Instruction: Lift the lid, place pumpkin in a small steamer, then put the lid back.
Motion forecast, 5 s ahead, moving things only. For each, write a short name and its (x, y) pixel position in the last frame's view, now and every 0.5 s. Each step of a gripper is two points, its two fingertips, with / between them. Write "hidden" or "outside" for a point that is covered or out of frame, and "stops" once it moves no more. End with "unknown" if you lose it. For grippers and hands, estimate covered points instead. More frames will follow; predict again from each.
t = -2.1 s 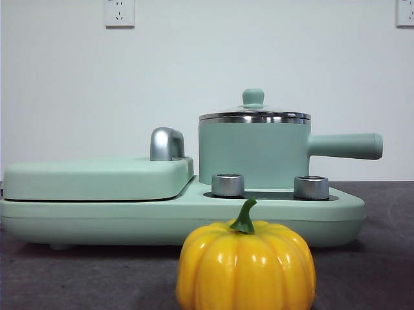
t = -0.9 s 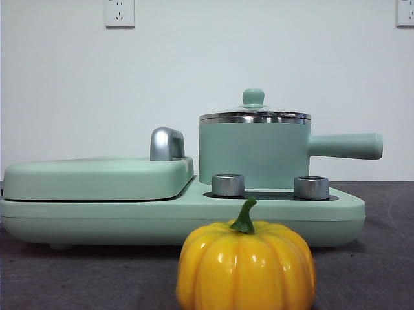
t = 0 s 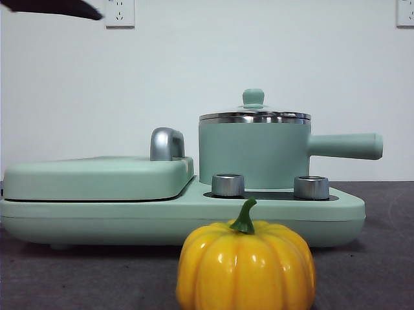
glass lid with green knob: (255, 110) (255, 110) (255, 110) (255, 110) (255, 110) (255, 110) (255, 110) (243, 84) (224, 46) (169, 53) (128, 61)
left gripper: (103, 17)/(146, 0) (177, 26)/(224, 1) (224, 68)/(270, 47) (239, 94)/(284, 81) (241, 106)/(285, 101) (249, 105)/(270, 103) (250, 105)/(271, 103) (237, 78)/(260, 74) (218, 37)/(243, 31) (162, 43)/(188, 40) (123, 51)/(147, 49)
right gripper: outside outside outside outside outside outside outside outside outside (302, 2)/(346, 46) (212, 95)/(287, 135)

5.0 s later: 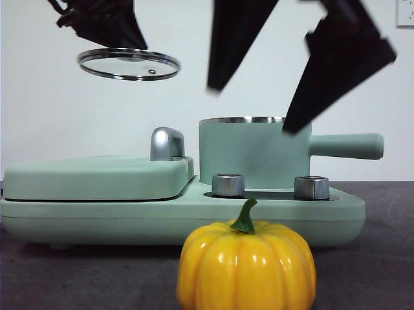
glass lid with green knob: (129, 61) (110, 63) stops
yellow toy pumpkin: (246, 267) (246, 267) (246, 264) (238, 199) (247, 102) (246, 98) (246, 134) hidden hidden hidden hidden
left gripper: (124, 51)/(148, 48) (105, 54)/(128, 52) (104, 55)/(128, 54) stops
right gripper: (213, 90)/(288, 132) (178, 210)/(275, 205) (185, 296)/(283, 258) (191, 231)/(280, 205) (214, 119)/(279, 118) (221, 109)/(270, 113) (224, 147)/(272, 148) (225, 160)/(273, 160) (220, 161)/(277, 161) (221, 63)/(270, 73) outside

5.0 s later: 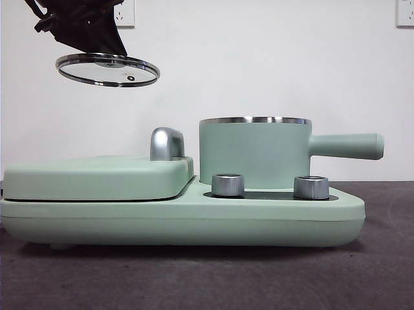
glass lid with green knob: (108, 67) (135, 63) (177, 56) (226, 68) (256, 87) (254, 97) (254, 105) (256, 110) stops
left gripper: (103, 57)/(127, 56) (129, 53)/(153, 51) (169, 45)/(195, 40) (218, 57)/(244, 51) (249, 79)/(272, 74) (248, 91)/(269, 88) (249, 101)/(270, 99) (250, 106)/(272, 103) (249, 106)/(272, 103) (241, 104)/(280, 96) (205, 52)/(254, 27)

